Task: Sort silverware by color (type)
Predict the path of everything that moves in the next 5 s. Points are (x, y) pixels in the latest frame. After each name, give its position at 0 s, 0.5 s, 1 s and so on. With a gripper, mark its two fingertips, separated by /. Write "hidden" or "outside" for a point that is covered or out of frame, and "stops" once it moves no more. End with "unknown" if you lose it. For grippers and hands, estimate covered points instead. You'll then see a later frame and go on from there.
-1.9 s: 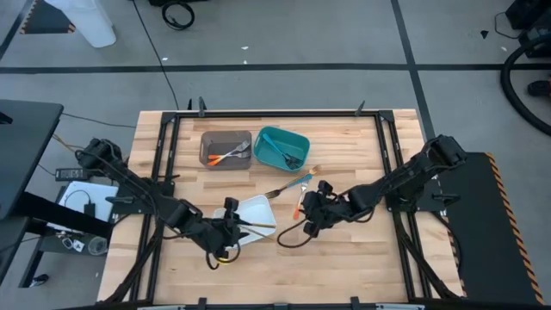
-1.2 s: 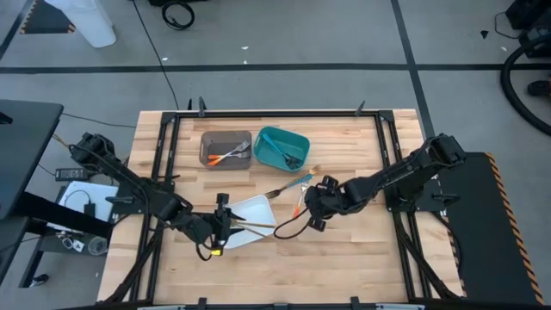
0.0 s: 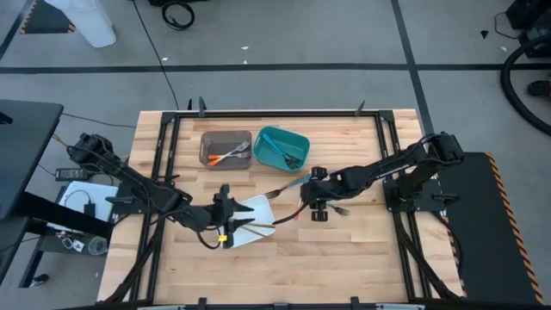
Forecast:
orange-handled fork: (300, 201) (300, 201) (300, 201) (300, 201) (300, 199) (298, 198) (298, 197) (297, 193) (291, 187) (284, 180) (281, 169)
robot's left gripper: (254, 210)/(255, 219) (254, 209)/(255, 218) (246, 216)/(246, 225) (238, 236)/(236, 245) (237, 236)/(236, 245) (237, 236)/(236, 245) (237, 235)/(236, 245) (238, 235)/(236, 244) (238, 232)/(237, 241) (233, 228)/(232, 237) (224, 208)/(223, 216)
robot's right gripper: (307, 201)/(307, 193) (301, 200)/(300, 190) (302, 198)/(299, 190) (304, 200)/(300, 194) (306, 201)/(303, 198) (305, 198)/(305, 198) (305, 196)/(304, 196) (306, 194)/(305, 193) (299, 187)/(299, 187) (294, 185)/(294, 185) (289, 174)/(289, 174)

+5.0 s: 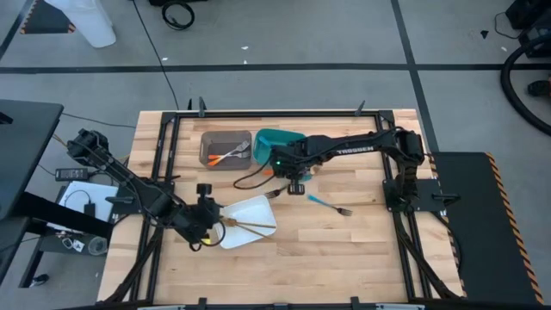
orange-handled fork: (281, 169) (272, 163) (263, 158) (257, 163) (252, 161) (245, 153) (237, 153) (234, 156) (234, 163) (233, 172) (237, 164)
robot's left gripper: (224, 208)/(223, 216) (217, 196)/(217, 204) (215, 189)/(215, 197) (220, 189)/(221, 197) (218, 188)/(220, 196) (217, 184)/(219, 192) (218, 184)/(220, 192) (220, 185)/(223, 193) (227, 185)/(229, 193) (232, 181)/(234, 189) (234, 179)/(236, 187)
robot's right gripper: (289, 174)/(289, 174) (277, 165)/(277, 165) (270, 162)/(270, 162) (263, 168)/(263, 167) (259, 165)/(259, 165) (250, 158)/(250, 157) (242, 154)/(242, 154) (238, 158)/(238, 158) (235, 166)/(235, 166) (235, 174)/(234, 173) (240, 162)/(240, 162)

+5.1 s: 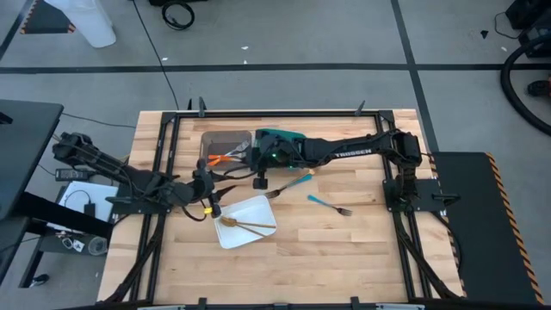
robot's left gripper: (234, 178)/(236, 186) (237, 169)/(238, 177) (245, 162)/(243, 166) (250, 159)/(247, 162) (250, 159)/(247, 162) (248, 161)/(248, 161) (244, 162)/(244, 163) (234, 157)/(234, 157) (230, 151)/(230, 151) (227, 151)/(227, 152) (225, 149)/(226, 149)
robot's right gripper: (241, 160)/(241, 160) (250, 156)/(250, 155) (251, 164)/(251, 164) (251, 169)/(251, 169) (249, 170)/(249, 170) (249, 170)/(249, 169) (249, 166)/(250, 162) (252, 154)/(253, 149) (263, 148)/(264, 143) (265, 156)/(266, 151) (267, 167)/(267, 161)

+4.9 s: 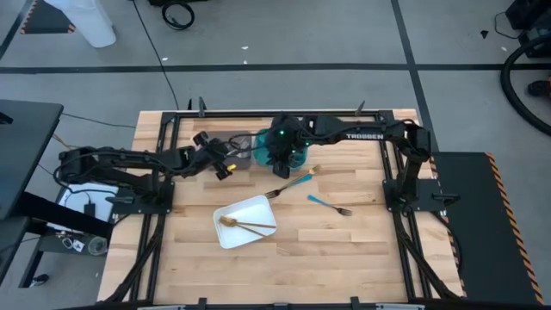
blue-handled fork: (330, 205) (330, 205) (330, 205) (330, 205) (330, 205) (330, 205) (330, 205) (330, 205) (326, 206) (319, 205) (302, 194)
robot's left gripper: (225, 150)/(225, 150) (222, 150)/(223, 151) (225, 149)/(228, 154) (233, 154)/(237, 161) (245, 160)/(248, 169) (250, 170)/(252, 179) (250, 175)/(252, 185) (250, 175)/(252, 185) (252, 181)/(254, 190) (253, 185)/(254, 194) (252, 185)/(253, 195)
robot's right gripper: (267, 165)/(268, 159) (268, 177)/(269, 170) (273, 189)/(274, 183) (278, 193)/(279, 187) (289, 192)/(290, 186) (307, 195)/(308, 189) (323, 207)/(324, 201) (332, 211)/(333, 206) (333, 210)/(333, 209) (323, 208)/(323, 208) (306, 198)/(306, 198)

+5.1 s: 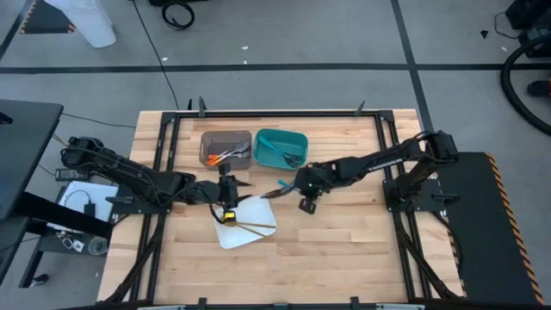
blue-handled fork: (298, 191) (278, 152) (278, 149) (278, 149) (278, 150) stops
robot's right gripper: (302, 194)/(302, 194) (281, 169)/(281, 169) (280, 150)/(280, 150) (281, 149)/(281, 149) (281, 152)/(282, 148) (279, 169)/(279, 164) (284, 187)/(283, 182) (284, 191)/(283, 186) (288, 189)/(287, 184) stops

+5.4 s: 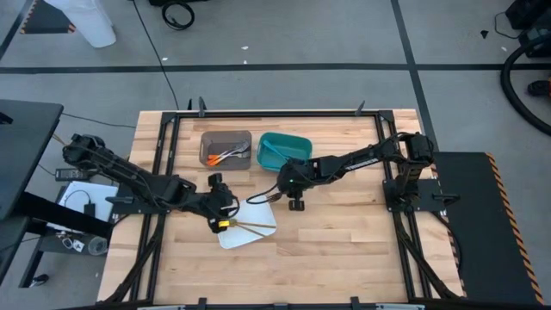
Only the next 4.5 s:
blue-handled fork: (290, 189) (290, 189) (290, 189) (291, 190) (295, 193) (303, 191) (297, 181) (285, 166) (280, 155) (282, 152)
robot's right gripper: (284, 193)/(284, 188) (281, 194)/(282, 189) (285, 195)/(285, 190) (288, 195)/(287, 191) (291, 195)/(291, 195) (297, 192)/(297, 192) (292, 182)/(292, 182) (278, 165)/(278, 165) (274, 152)/(274, 152) (276, 148)/(276, 148)

